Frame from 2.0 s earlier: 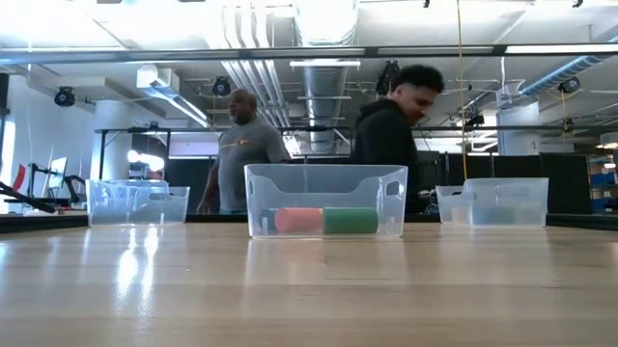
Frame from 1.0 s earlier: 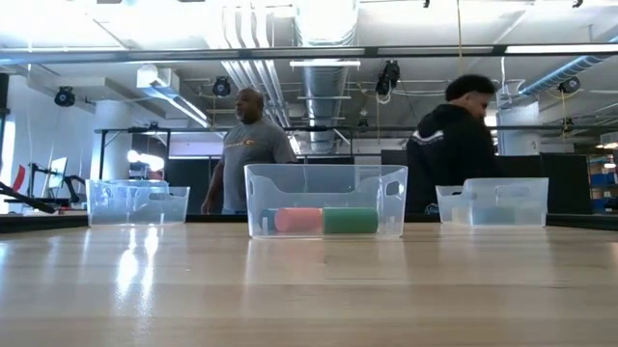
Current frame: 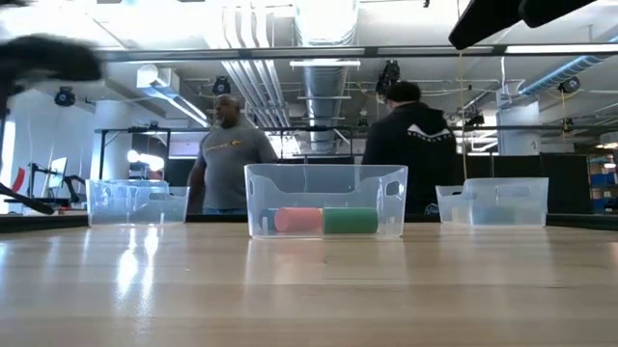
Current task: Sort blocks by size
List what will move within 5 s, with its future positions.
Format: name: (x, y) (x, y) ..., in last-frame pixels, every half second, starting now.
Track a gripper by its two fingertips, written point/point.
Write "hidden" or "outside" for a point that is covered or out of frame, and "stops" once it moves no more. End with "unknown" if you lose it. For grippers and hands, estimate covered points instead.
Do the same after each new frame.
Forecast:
small yellow block: hidden hidden hidden (161, 184) (158, 206) (155, 214) (159, 216) (162, 217) stops
left gripper: (97, 66)/(100, 73) (151, 131)/(158, 135) (158, 165)/(169, 167) (154, 190)/(168, 192) (147, 211)/(165, 212) (137, 208)/(169, 207) (159, 160)/(183, 152) (182, 111)/(197, 97) (184, 87)/(190, 69) (170, 111)/(171, 96) (175, 141)/(179, 132)
right gripper: (454, 45)/(527, 23) (457, 19)/(514, 4) (444, 11)/(492, 0) (431, 9)/(473, 0) outside outside outside outside (569, 210)/(615, 206) (582, 224)/(616, 222) (599, 225)/(616, 223)

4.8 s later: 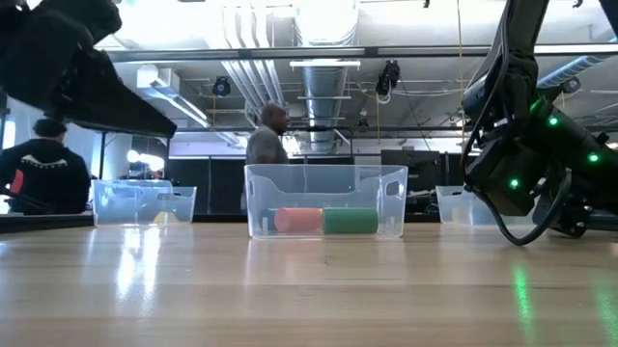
small yellow block: hidden (615, 221) (464, 103) (373, 33) hidden hidden hidden hidden (234, 8) hidden (148, 188)
left gripper: (172, 137)/(177, 127) (179, 147)/(183, 140) (229, 93)/(226, 73) (259, 62)/(251, 33) outside outside outside outside (230, 19)/(238, 12) (167, 134)/(177, 137) (148, 186)/(159, 189)
right gripper: (594, 228)/(616, 227) (606, 220)/(616, 218) (458, 96)/(473, 107) (366, 13)/(381, 24) outside outside outside outside outside outside outside

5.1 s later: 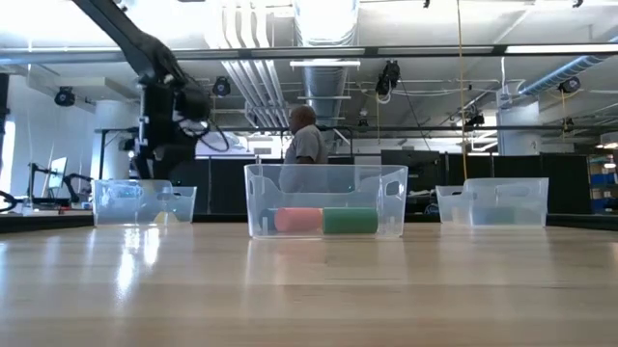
small yellow block: (148, 188) (152, 205) (152, 210) (152, 214) stops
left gripper: (146, 193)/(157, 196) (144, 209)/(161, 211) (153, 187)/(168, 189) (162, 166)/(176, 166) (182, 110)/(193, 105) (193, 58)/(200, 55) (204, 50)/(209, 48) (224, 24)/(230, 23) (222, 23)/(227, 22) (219, 29)/(224, 28) (217, 37)/(222, 36)

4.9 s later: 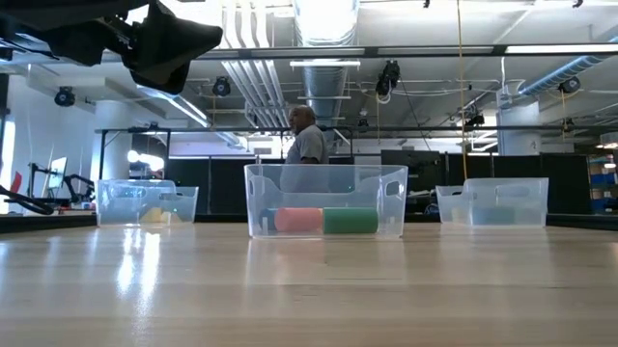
small blue block: hidden hidden hidden (564, 67) hidden hidden hidden hidden hidden hidden (199, 98)
left gripper: (218, 34)/(223, 33) (214, 48)/(219, 47) (209, 45)/(214, 44) (205, 28)/(210, 27) outside outside outside outside outside outside (198, 100)/(205, 107)

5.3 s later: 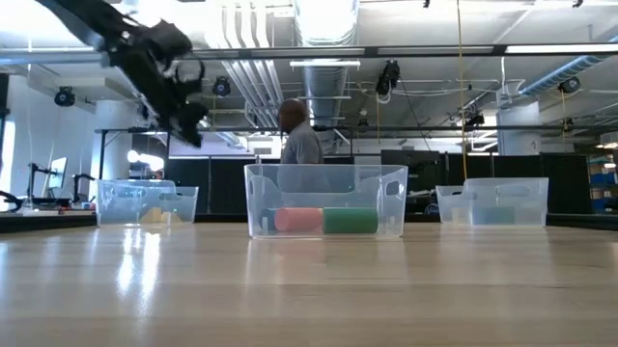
small blue block: (192, 138) (177, 163) (162, 189) (153, 206) (150, 211) stops
left gripper: (191, 142)/(200, 147) (174, 168)/(185, 172) (158, 194)/(169, 197) (146, 210)/(160, 212) (141, 214)/(157, 213) (141, 196)/(157, 196) (157, 166)/(171, 166) (177, 108)/(186, 104) (161, 95)/(174, 82) (130, 111)/(153, 87) (129, 94)/(152, 68)

